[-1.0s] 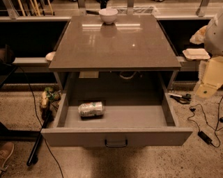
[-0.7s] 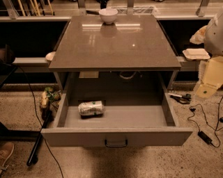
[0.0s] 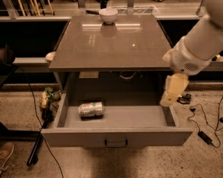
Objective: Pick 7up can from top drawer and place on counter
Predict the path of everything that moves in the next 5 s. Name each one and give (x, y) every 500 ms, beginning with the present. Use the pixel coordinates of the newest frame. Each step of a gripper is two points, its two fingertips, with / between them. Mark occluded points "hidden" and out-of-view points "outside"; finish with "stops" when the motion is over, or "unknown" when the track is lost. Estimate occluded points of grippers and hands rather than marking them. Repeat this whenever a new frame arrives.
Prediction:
silver 7up can: (91, 109) (91, 109) (91, 109) (91, 109) (91, 109) (91, 109) (91, 109) (91, 109) (91, 109) (96, 107) (106, 103)
robot gripper with yellow fingers: (164, 104)/(164, 58) (153, 108)/(153, 66) (142, 112)/(143, 74) (131, 115)/(132, 80) (118, 113)/(119, 83) (106, 115)/(110, 84) (98, 118)/(102, 88) (94, 119)/(97, 94) (93, 116)/(95, 102) (99, 114)/(101, 100) (110, 111)/(112, 95)

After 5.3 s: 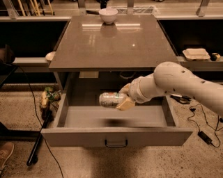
silver 7up can: (113, 100) (113, 95) (109, 81) (104, 72) (99, 64) (88, 51) (80, 46) (74, 44) stops
robot gripper with yellow fingers: (118, 108)/(120, 92) (118, 104)/(119, 87) (115, 90)/(114, 71) (111, 82)/(109, 62) (107, 73)/(104, 53) (95, 59)/(93, 41) (86, 54)/(85, 37) (79, 52)/(80, 37) (76, 52)/(79, 39) stops

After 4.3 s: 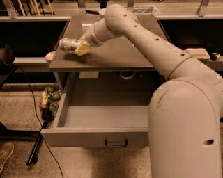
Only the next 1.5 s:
silver 7up can: (72, 46) (73, 45) (75, 45) (77, 44)
robot gripper with yellow fingers: (76, 53)/(79, 40) (76, 53)/(80, 40) (76, 55)/(82, 37) (76, 57)/(84, 35)

